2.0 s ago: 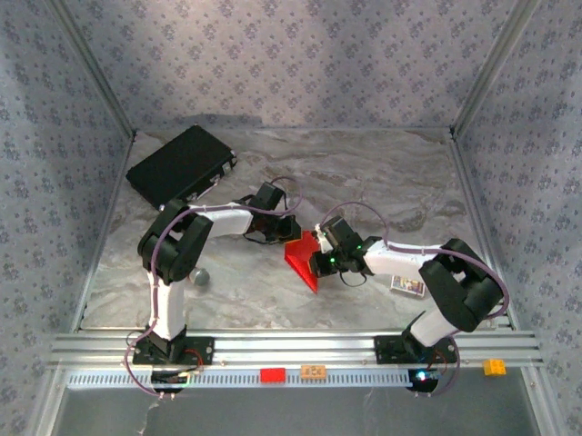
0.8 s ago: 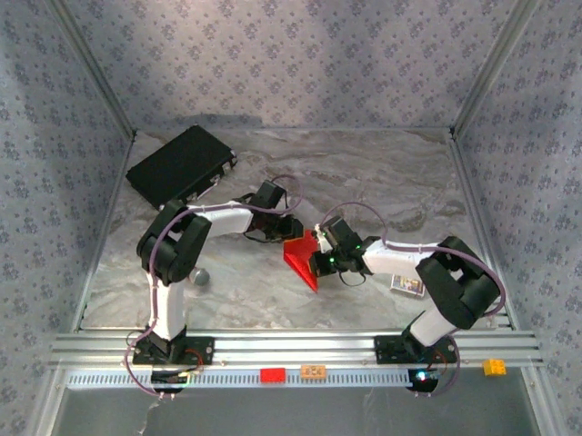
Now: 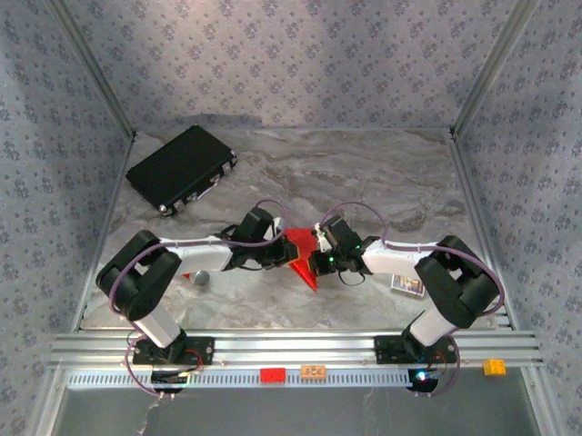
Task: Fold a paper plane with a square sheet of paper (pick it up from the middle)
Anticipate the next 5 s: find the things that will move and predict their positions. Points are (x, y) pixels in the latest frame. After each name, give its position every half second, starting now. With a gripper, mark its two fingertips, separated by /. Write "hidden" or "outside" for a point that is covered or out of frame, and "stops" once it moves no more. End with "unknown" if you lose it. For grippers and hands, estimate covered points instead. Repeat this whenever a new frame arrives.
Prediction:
robot's right gripper: (311, 265)/(312, 265) (312, 264)/(312, 264) (312, 264)/(312, 264) (313, 251)/(323, 251) (300, 272)/(301, 272) (300, 280)/(301, 280) (305, 285)/(306, 285) (312, 292)/(313, 292) (298, 274)/(298, 274) (308, 285)/(309, 285) (306, 279)/(307, 279)

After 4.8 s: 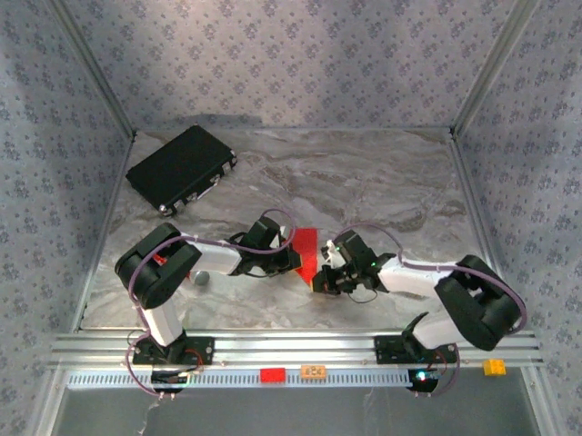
robot's left gripper: (300, 265)/(300, 264) (300, 265)/(300, 264) (299, 264)/(300, 264) (298, 260)/(300, 260) (302, 266)/(302, 266) (297, 261)/(298, 261) (289, 254)/(290, 253) (294, 254)/(296, 253) (292, 256)/(294, 255) (290, 249)/(293, 247) (294, 258)/(295, 257)
robot's right gripper: (312, 288)/(312, 289) (308, 275)/(308, 275) (308, 272)/(308, 272) (307, 275)/(308, 276) (308, 275)/(309, 275) (309, 273)/(310, 274) stops

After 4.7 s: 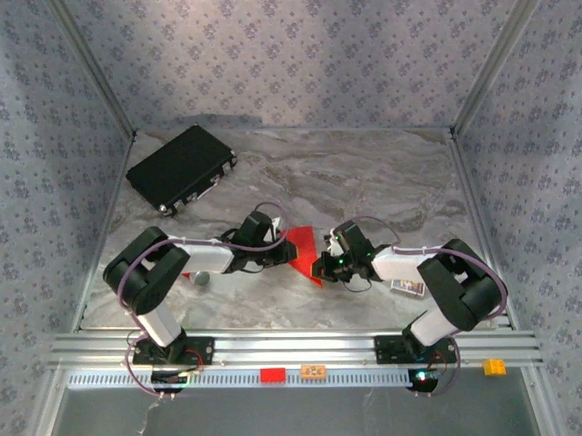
robot's left gripper: (294, 255)/(297, 254) (294, 258)/(295, 258) (294, 258)/(294, 258) (294, 258)/(294, 258) (294, 258)/(294, 258) (294, 258)/(295, 258) (291, 254)/(295, 252) (272, 251)/(282, 249) (265, 254)/(276, 251) (270, 257)/(281, 252) (283, 250)/(293, 242)
robot's right gripper: (312, 274)/(313, 274) (309, 269)/(310, 269) (301, 276)/(302, 276) (305, 278)/(306, 278) (311, 282)/(312, 282) (324, 288)/(324, 289) (324, 268)/(335, 271) (321, 256)/(334, 257) (315, 263)/(324, 264) (315, 261)/(317, 261) (319, 256)/(319, 256)

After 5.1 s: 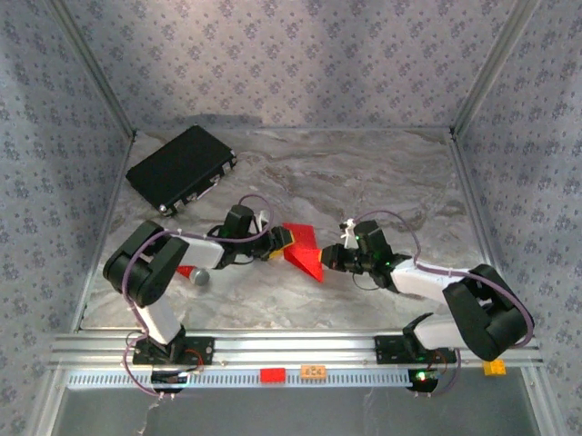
robot's right gripper: (319, 256)/(320, 256) (319, 256)/(322, 257) (325, 252)/(343, 251) (312, 281)/(323, 271) (314, 273)/(321, 266) (315, 272)/(319, 267) stops

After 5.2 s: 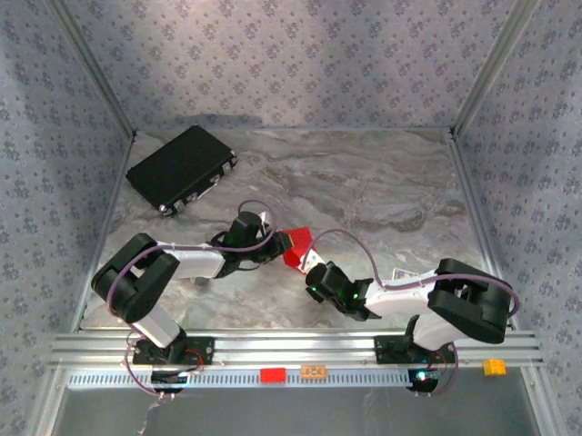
robot's left gripper: (288, 246)/(292, 244) (277, 239)/(287, 232) (274, 240)/(284, 233) (277, 242)/(282, 239) (292, 245)/(295, 243) (296, 245)/(299, 243) (301, 240)/(304, 239) (304, 238)/(307, 237) (304, 240)/(307, 238) (306, 237)/(309, 235) (308, 236)/(311, 235)
robot's right gripper: (313, 271)/(314, 270) (310, 269)/(311, 268) (309, 269)/(309, 268) (309, 265)/(309, 265) (309, 264)/(309, 264) (312, 262)/(312, 263) (314, 261)/(314, 261) stops

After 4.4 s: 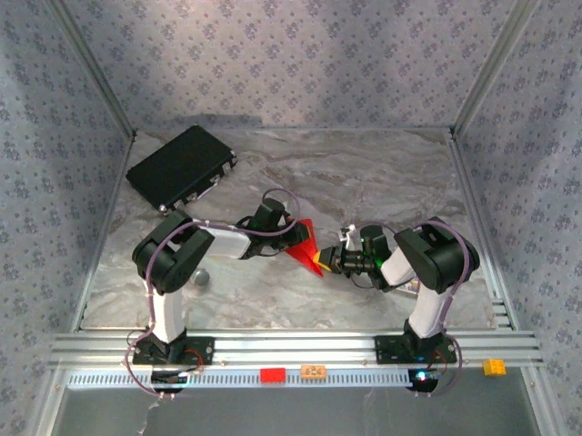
robot's left gripper: (306, 237)/(309, 235) (307, 236)/(310, 235) (309, 236)/(312, 235) (300, 238)/(304, 236) (297, 244)/(299, 243) (297, 248)/(299, 247) (297, 246)/(300, 245) (308, 237)/(311, 237) (311, 238)/(314, 237) stops

